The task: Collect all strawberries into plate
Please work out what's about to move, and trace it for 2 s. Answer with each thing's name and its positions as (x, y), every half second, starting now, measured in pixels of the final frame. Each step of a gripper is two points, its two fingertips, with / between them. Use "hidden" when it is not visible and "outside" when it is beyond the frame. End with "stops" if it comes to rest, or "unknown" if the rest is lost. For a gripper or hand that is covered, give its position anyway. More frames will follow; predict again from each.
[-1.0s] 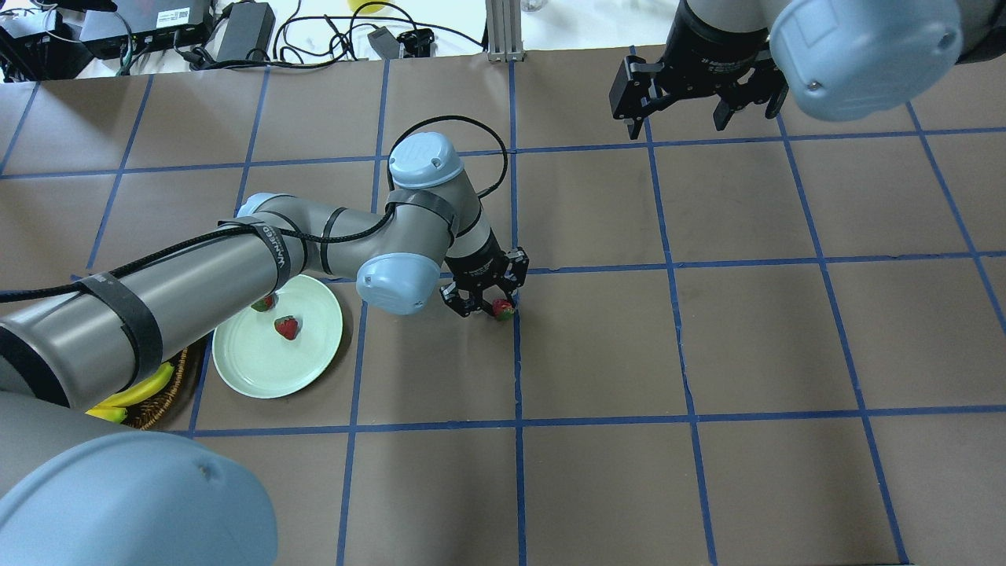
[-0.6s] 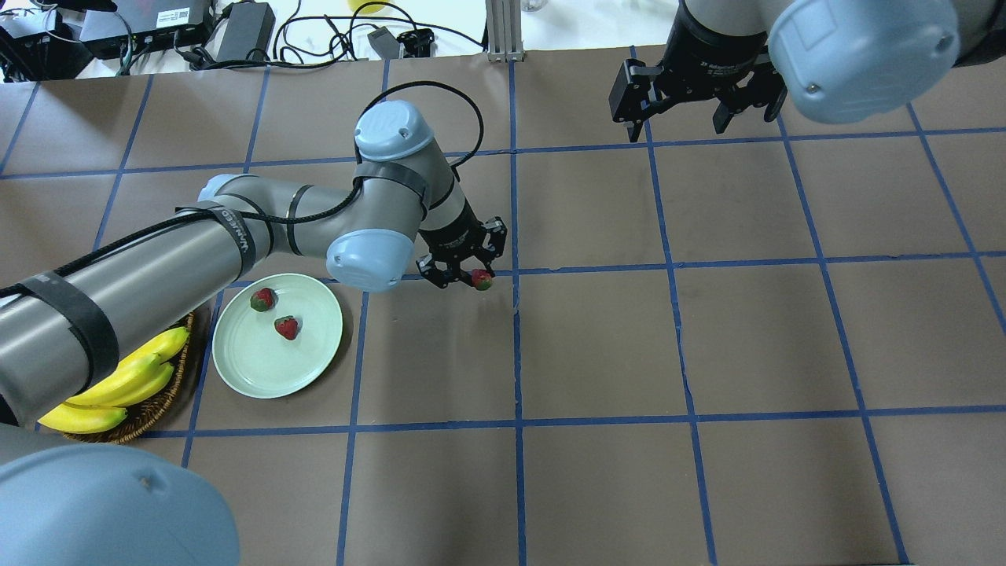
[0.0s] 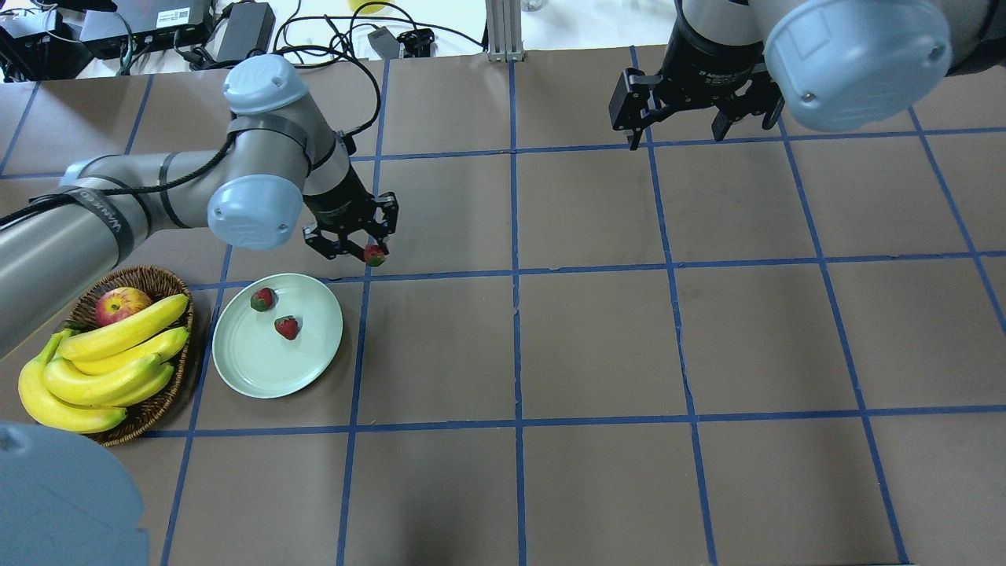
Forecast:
red strawberry: (374, 255) (296, 279) (318, 314) (309, 326) (316, 311)
robot's left gripper: (373, 256)/(392, 248) (280, 282)/(301, 279) (272, 304)/(301, 300) (223, 243)/(289, 233) (168, 172)/(247, 159)

